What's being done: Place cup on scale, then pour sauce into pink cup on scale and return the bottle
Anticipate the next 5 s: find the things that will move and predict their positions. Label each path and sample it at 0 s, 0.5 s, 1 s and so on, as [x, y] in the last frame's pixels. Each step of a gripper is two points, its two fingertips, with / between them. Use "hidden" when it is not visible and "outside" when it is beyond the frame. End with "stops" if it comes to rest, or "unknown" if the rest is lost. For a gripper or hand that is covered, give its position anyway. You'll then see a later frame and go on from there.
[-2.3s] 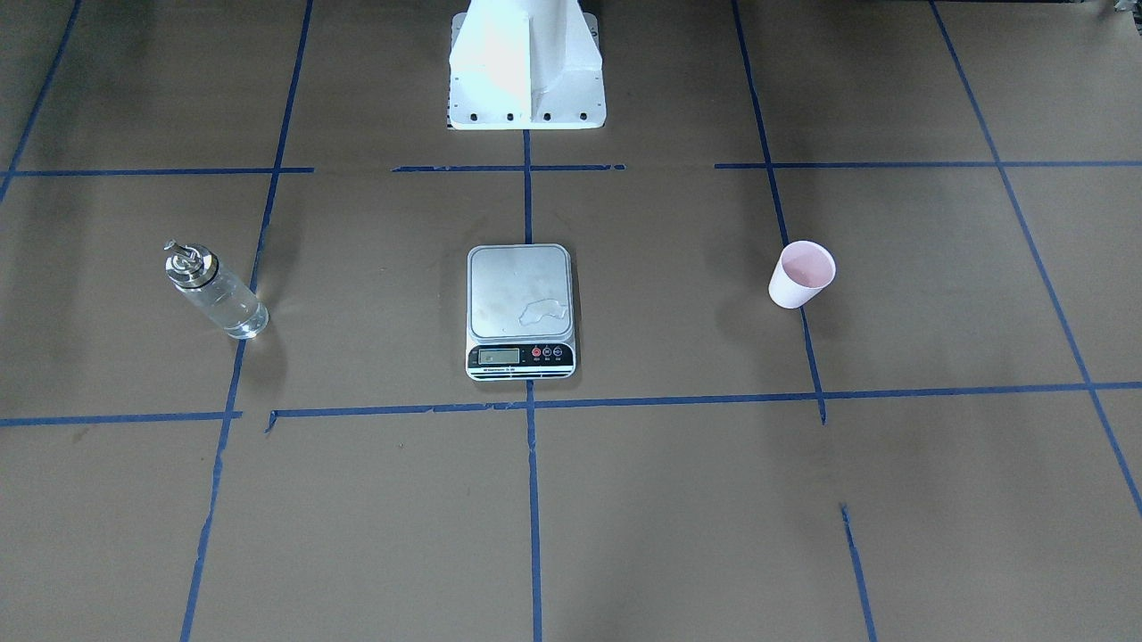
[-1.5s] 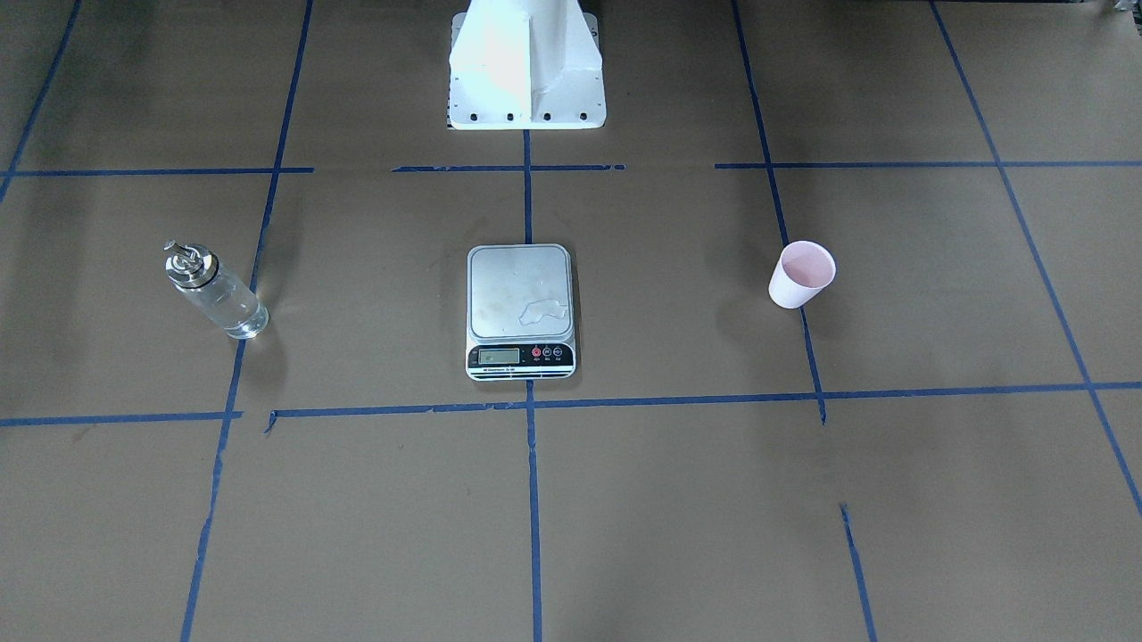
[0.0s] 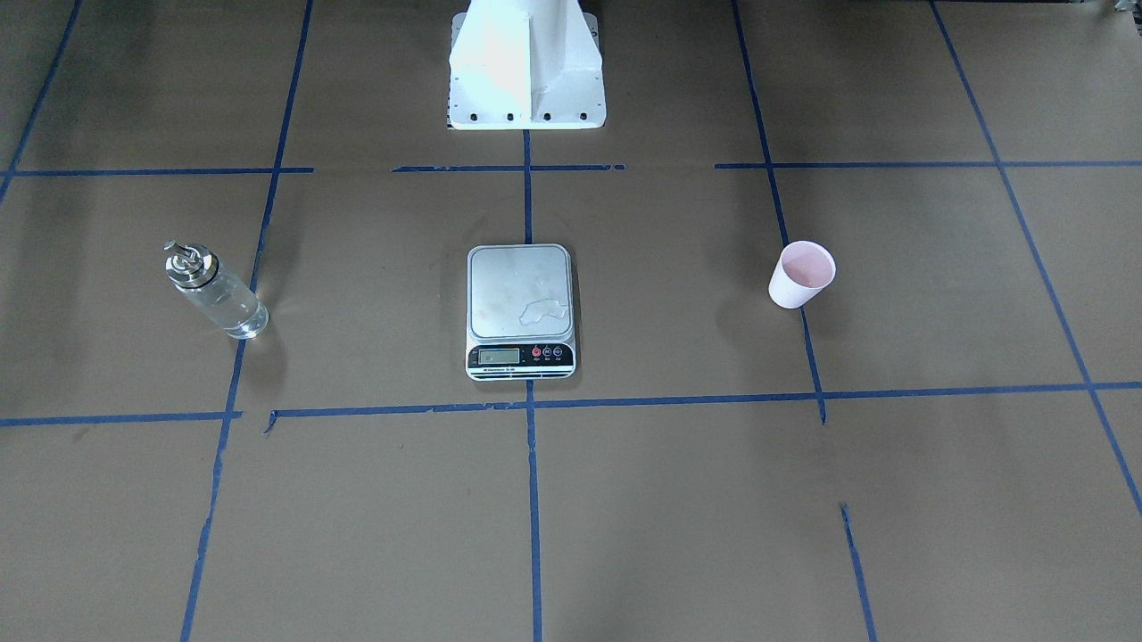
pink cup: [801, 275] [801, 275] [801, 275] [801, 275] [801, 275] [801, 275] [801, 275] [801, 275] [798, 273] [788, 269] [770, 266]
robot's left gripper: outside outside outside/[1087, 202] [1055, 242]/[996, 220] [983, 255]/[924, 232] [927, 262]/[870, 249] [899, 270]/[843, 263] [864, 273]/[809, 269] [848, 271]/[799, 267] [823, 273]/[818, 273] [791, 265]/[789, 265]

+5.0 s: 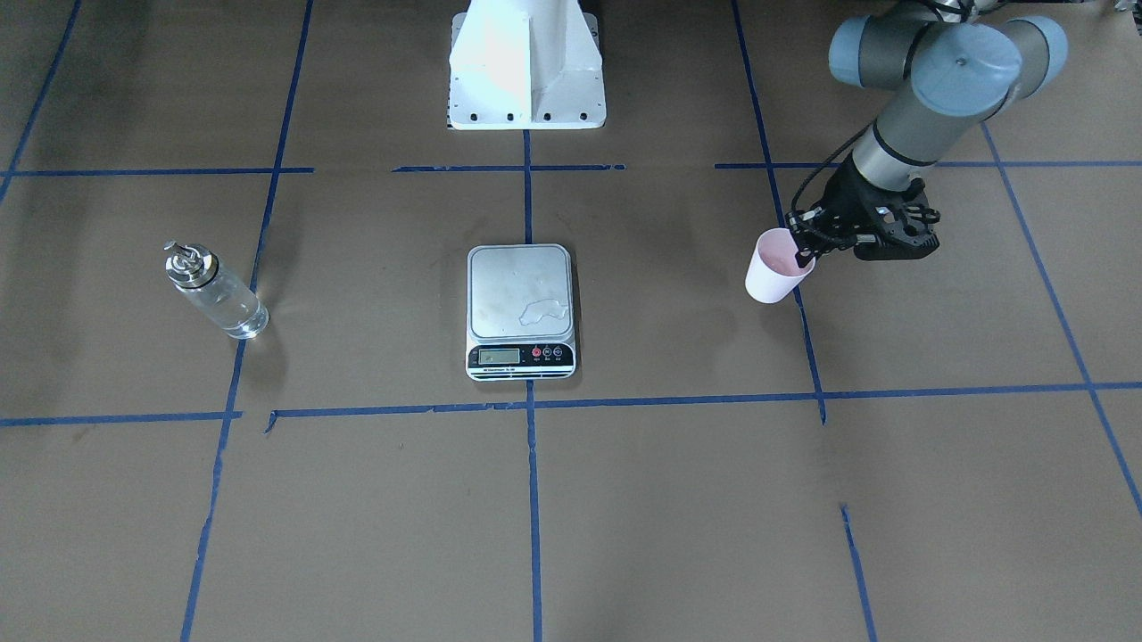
pink cup: [778, 266] [692, 270] [606, 274] [520, 278] stops
robot's left gripper: [800, 264]/[798, 264] [672, 259]/[669, 259] [557, 261]/[555, 261] [542, 269]/[540, 269] [540, 270]/[537, 271] [548, 258]/[516, 260] [580, 264]/[538, 266] [588, 261]/[545, 263] [673, 263]/[628, 260] [744, 272]/[697, 268] [763, 278]/[715, 273]
robot's right gripper: outside outside outside [1, 201]/outside [5, 200]/outside [17, 200]/outside [103, 211]/[46, 239] [224, 195]/[173, 220] [277, 209]/[224, 226] [263, 235]/[203, 247] [247, 233]/[181, 241]

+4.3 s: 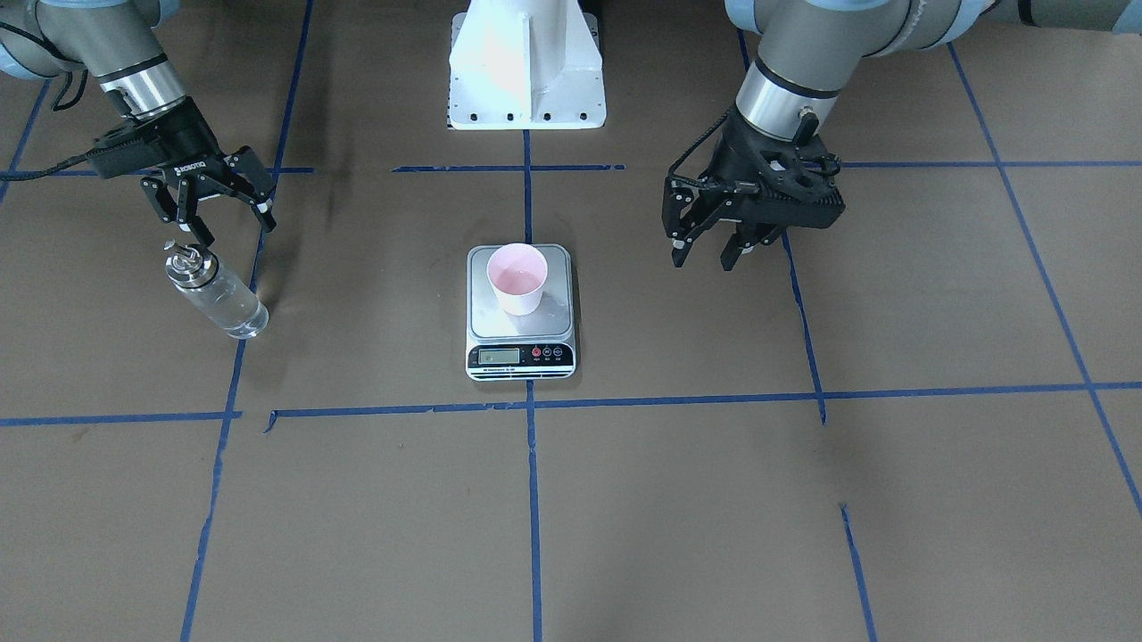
clear glass bottle with metal spout: [218, 292] [218, 292] [218, 292] [218, 292] [218, 292] [218, 292] [218, 292] [221, 292] [223, 292] [254, 283] [296, 271]
robot's left gripper: [718, 266]/[673, 262] [760, 277]/[712, 272] [764, 277]/[715, 273] [763, 276]/[714, 271] [763, 275]/[714, 270] [764, 275]/[712, 270] [768, 273]/[708, 267] stops
robot's right gripper: [273, 227]/[216, 242] [258, 232]/[195, 242] [245, 236]/[178, 244] [256, 252]/[190, 259] [259, 259]/[193, 265] [254, 268]/[186, 274] [251, 281]/[182, 287] [273, 297]/[205, 303] [266, 303]/[198, 308] [245, 322]/[195, 325] [266, 306]/[211, 309]

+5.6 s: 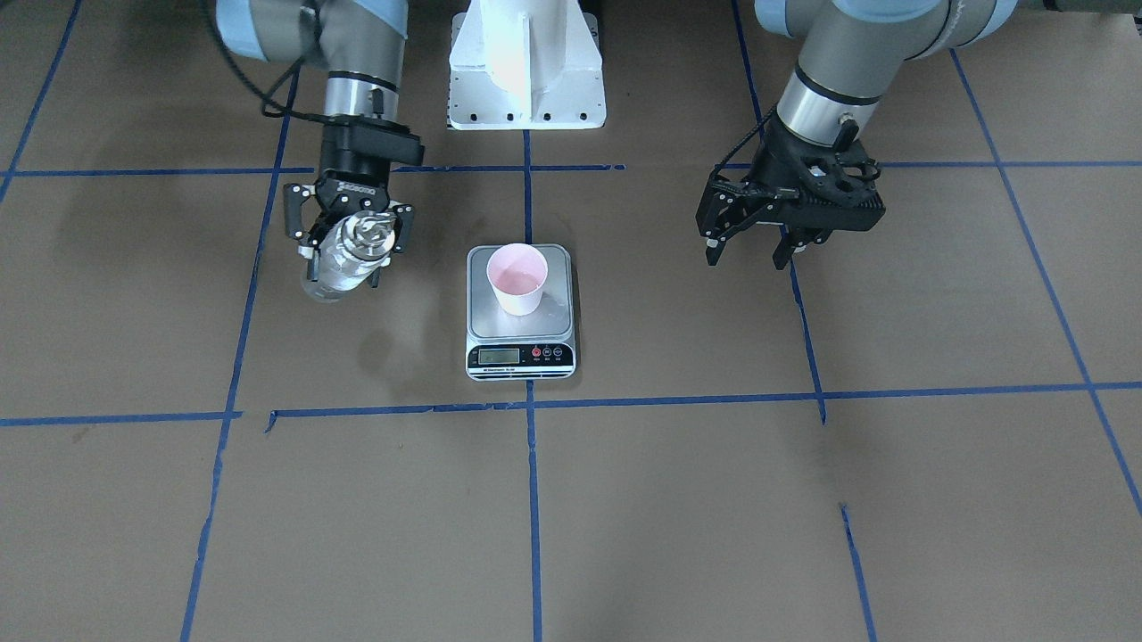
clear glass bottle with metal spout: [350, 255] [363, 250] [377, 245] [384, 239] [385, 235] [383, 234] [374, 232] [364, 231] [335, 240] [289, 256] [244, 273]
robot's right gripper: [371, 285]/[319, 281] [393, 271]/[352, 262] [393, 273]/[368, 262] [373, 268]/[366, 256] [369, 264]/[376, 254] [369, 264]/[371, 251] [375, 274]/[346, 255] [390, 271]/[340, 255] [352, 278]/[298, 269] [294, 293]/[246, 288] [264, 308]/[218, 302]

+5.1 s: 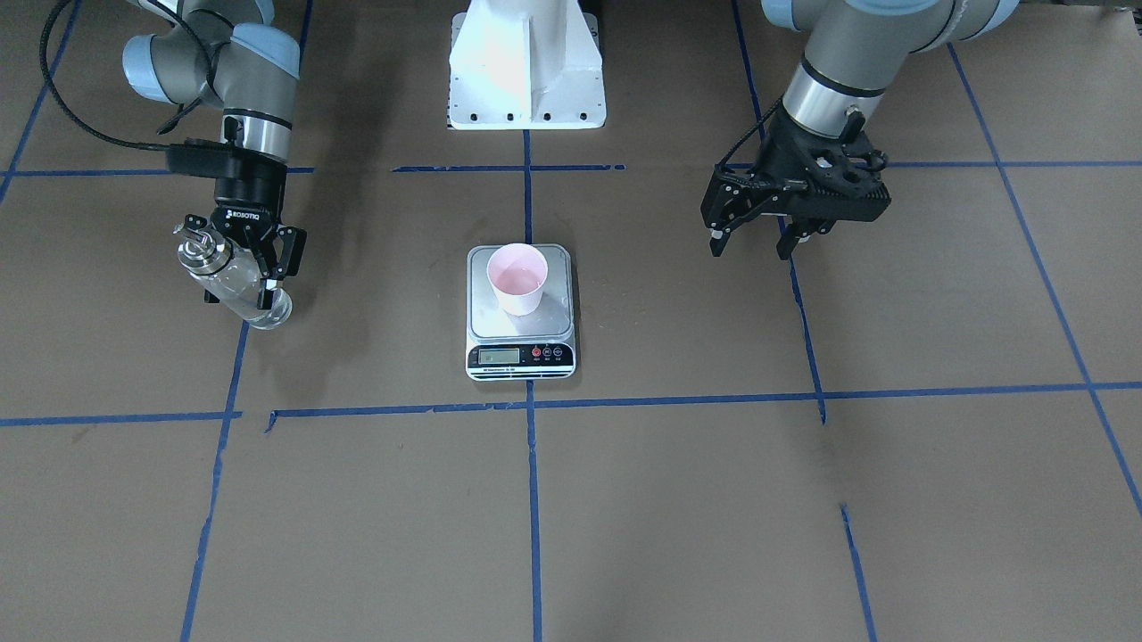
robot's left gripper: [777, 256]/[715, 252] [777, 256]/[715, 252] [777, 256]/[714, 252] [777, 256]/[713, 252] [776, 254]/[712, 250] [773, 252]/[709, 249] [766, 249]/[702, 246] [769, 251]/[705, 247] [801, 261]/[737, 253] [911, 280]/[838, 271] [1096, 293]/[1013, 277]
robot's right gripper: [262, 310]/[215, 303] [255, 317]/[208, 310] [255, 319]/[209, 311] [259, 317]/[214, 310] [269, 310]/[207, 300] [282, 291]/[218, 283] [269, 254]/[204, 250] [217, 237]/[152, 236] [160, 254]/[92, 258] [44, 299]/outside outside

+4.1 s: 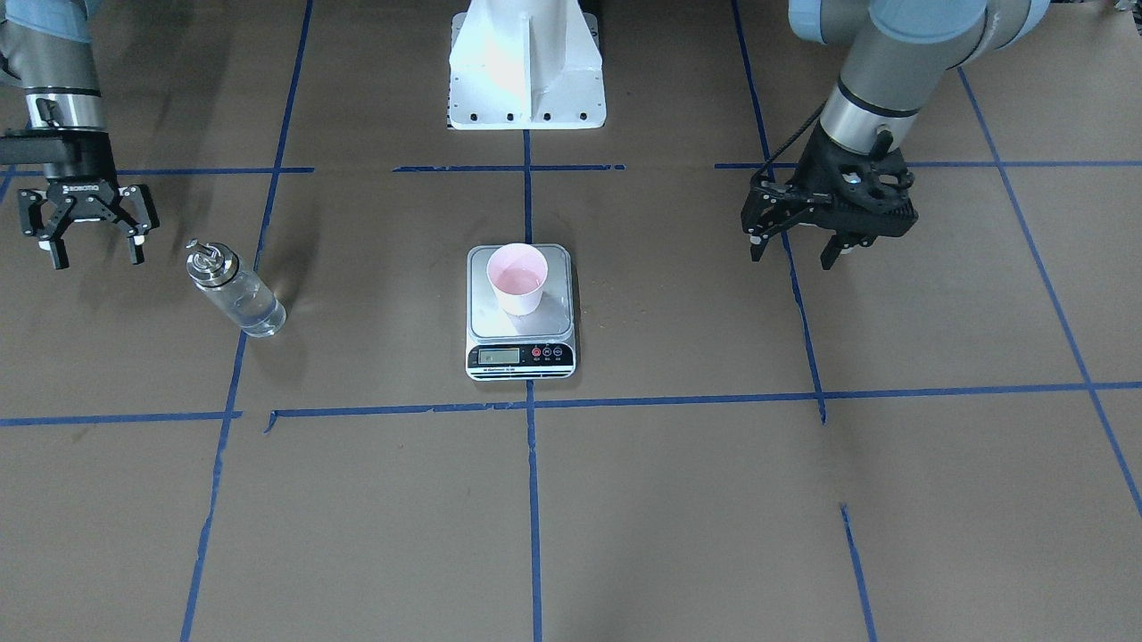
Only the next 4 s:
robot's left gripper: [820, 266]/[755, 257] [962, 286]/[882, 275] [1135, 286]/[1055, 271] outside outside outside outside outside outside
robot's right gripper: [137, 264]/[67, 268] [5, 314]/outside outside outside outside outside outside outside outside

